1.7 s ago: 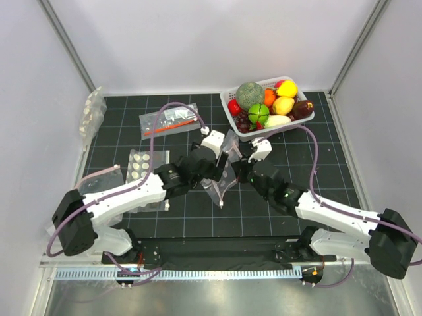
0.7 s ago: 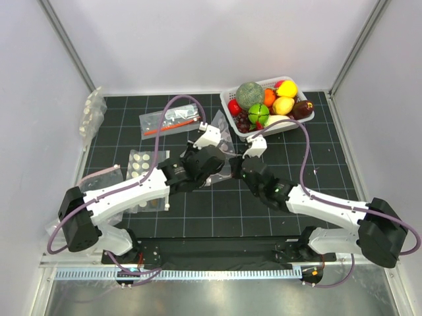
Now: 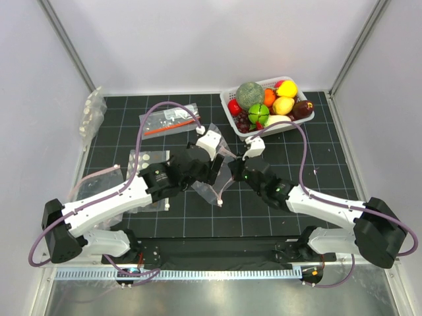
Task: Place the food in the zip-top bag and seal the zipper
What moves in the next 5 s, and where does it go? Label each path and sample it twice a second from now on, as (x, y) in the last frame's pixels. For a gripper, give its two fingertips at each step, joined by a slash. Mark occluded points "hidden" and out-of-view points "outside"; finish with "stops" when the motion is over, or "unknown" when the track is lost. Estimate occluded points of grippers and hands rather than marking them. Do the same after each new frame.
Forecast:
clear dotted zip-top bag with pink zipper: (212, 165) (209, 164) (209, 164) (213, 165) (206, 161) (198, 157) (200, 158) (194, 156) (184, 158) (191, 156) (196, 156)
robot's left gripper: (201, 160)/(217, 169) (209, 168)/(212, 169) (200, 164)/(201, 164) (199, 161)/(200, 161) (198, 157)/(199, 157) (195, 157)/(195, 157) (193, 155)/(193, 155) stops
robot's right gripper: (230, 163)/(230, 163) (232, 163)/(232, 163) (218, 168)/(231, 166) (217, 163)/(234, 158) (210, 167)/(228, 161) (196, 161)/(213, 155) (208, 158)/(227, 154) (212, 159)/(213, 159) (206, 158)/(218, 157) (221, 146)/(239, 145) (245, 108)/(268, 113)

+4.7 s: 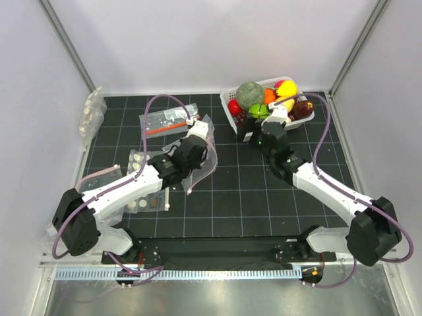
small green striped ball fruit: (258, 114) hidden hidden hidden (258, 115) (219, 157) (212, 163) (210, 164) (197, 172) (191, 168) (189, 168)
robot's right gripper: (238, 128)/(261, 131) (246, 106)/(269, 109) (254, 110)/(275, 114) (258, 104)/(278, 109) (244, 110)/(266, 113) (211, 157)/(229, 150) (203, 165)/(219, 157) (202, 164)/(219, 157) (204, 163)/(222, 156) (215, 156)/(219, 155) (214, 158)/(214, 158)

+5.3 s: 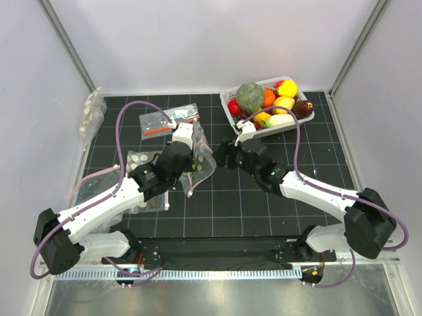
clear dotted zip-top bag with pink zipper: (195, 160) (196, 160) (197, 161) (197, 161) (197, 161) (198, 161) (197, 159) (198, 159) (204, 163) stops
small green striped ball fruit: (188, 168) (188, 168) (191, 168) (192, 169) (192, 169) (192, 168) (191, 166) (192, 164) (199, 168) (199, 174) (197, 173)
red chili pepper: (259, 125) hidden hidden hidden (258, 117) (233, 141) (224, 155) (215, 168) (209, 177) (208, 181) (211, 178)
robot's left gripper: (189, 154)/(190, 154) (191, 154)/(191, 154) (194, 156)/(195, 156) (195, 157)/(195, 157) (196, 157)/(196, 157) (197, 157)/(197, 157) (196, 155)/(197, 155) (192, 152)/(193, 152) (203, 156)/(203, 156) (207, 161)/(207, 161) (201, 158)/(202, 158)
robot's right gripper: (214, 154)/(228, 151) (246, 126)/(264, 126) (250, 124)/(264, 122) (259, 122)/(263, 122) (266, 112)/(271, 112) (245, 144)/(249, 144) (236, 153)/(239, 151) (229, 164)/(232, 163) (215, 174)/(218, 172) (206, 176)/(217, 169) (223, 159)/(236, 153)

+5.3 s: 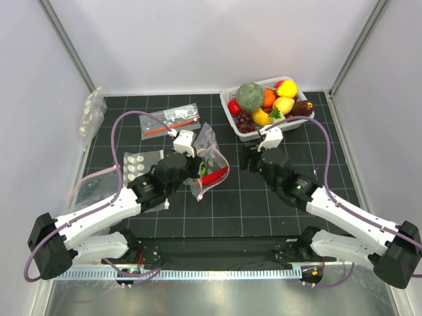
clear dotted zip-top bag with pink zipper: (206, 163) (205, 164) (205, 164) (205, 165) (205, 165) (205, 164) (204, 163) (207, 166) (210, 169) (207, 169) (204, 172)
small green striped ball fruit: (197, 171) (197, 171) (196, 171) (196, 171) (196, 171) (196, 171) (196, 170) (202, 169) (207, 171) (202, 179) (194, 183)
red chili pepper: (213, 176) (212, 177) (211, 178) (210, 178) (210, 178) (210, 178) (209, 178) (209, 182) (211, 186) (214, 187) (214, 191)
white radish with green leaves: (278, 118) (278, 118) hidden hidden hidden (244, 142) (236, 156) (224, 170) (215, 177) (216, 169) (214, 176)
bright yellow pear: (287, 89) (287, 89) (287, 89) (287, 89) (287, 89) (284, 102) stops
pale yellow lemon: (284, 105) (284, 105) (284, 105) (284, 105) (284, 105) (282, 117) stops
robot's left gripper: (201, 158)/(201, 158) (200, 158)/(200, 158) (202, 160)/(202, 160) (202, 160)/(203, 160) (202, 160)/(203, 160) (201, 159)/(202, 160) (200, 159)/(200, 159) (203, 162)/(203, 162) (207, 164)/(208, 164) (212, 168)/(212, 168) (210, 167)/(210, 167)
robot's right gripper: (240, 152)/(258, 150) (262, 129)/(285, 131) (265, 114)/(286, 115) (271, 114)/(289, 116) (275, 110)/(288, 112) (245, 125)/(260, 125) (236, 155)/(247, 150) (216, 173)/(225, 164) (210, 179)/(221, 168) (211, 171)/(223, 161) (208, 172)/(224, 158)

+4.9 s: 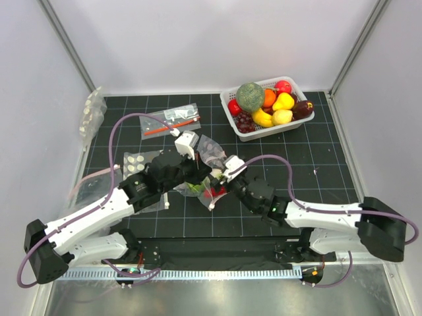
clear dotted zip-top bag with pink zipper: (204, 172) (200, 172) (196, 171) (198, 171) (200, 172) (202, 172) (216, 171) (221, 170) (225, 168) (225, 167) (201, 172)
small green striped ball fruit: (195, 183) (188, 180) (184, 180) (185, 179) (185, 179) (189, 179) (211, 176) (208, 176) hidden hidden (183, 178)
red chili pepper: (216, 191) (206, 190) (203, 188) (205, 189) (207, 190) (209, 190) (222, 185) (227, 184) (231, 182) (234, 179) (219, 178)
white radish with green leaves: (215, 176) (208, 177) (206, 175) (208, 177) (210, 179) (211, 178) (221, 174) (224, 171) (228, 168) (227, 166) (186, 169)
robot's left gripper: (211, 168)/(211, 168) (199, 162)/(199, 162) (198, 162)/(198, 163) (204, 166)/(204, 166) (203, 166)/(204, 166) (204, 166)/(205, 166) (210, 164)/(211, 164) (203, 162)/(214, 167) (215, 172)/(226, 180) (228, 178)/(228, 178) (209, 170)/(209, 170)
robot's right gripper: (207, 172)/(224, 158) (212, 164)/(226, 157) (215, 172)/(226, 166) (217, 161)/(217, 161) (224, 160)/(232, 157) (216, 164)/(222, 161) (236, 156)/(236, 156) (242, 154)/(242, 154) (244, 153)/(244, 153) (254, 152)/(254, 152) (227, 159)/(227, 159)

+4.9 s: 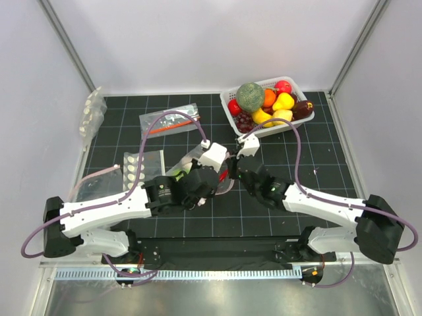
clear dotted zip-top bag with pink zipper: (201, 172) (196, 171) (189, 167) (190, 166) (193, 167) (197, 168) stops
red chili pepper: (219, 178) hidden (204, 172) (202, 172) (204, 173) (206, 175) stops
white radish with green leaves: (188, 169) (175, 166) (169, 162) hidden hidden hidden hidden hidden hidden hidden hidden
robot's left gripper: (209, 170)/(209, 170) (206, 167)/(206, 167) (195, 163)/(195, 163) (198, 161)/(199, 161) (203, 164)/(203, 164) stops
robot's right gripper: (228, 159)/(228, 159) (219, 158)/(233, 155) (224, 156)/(240, 153) (232, 157)/(249, 154) (234, 155)/(250, 154) (241, 152)/(258, 152) (255, 143)/(276, 153) (268, 119)/(290, 129) (270, 114)/(290, 122) (271, 105)/(291, 111) (275, 111)/(294, 117)

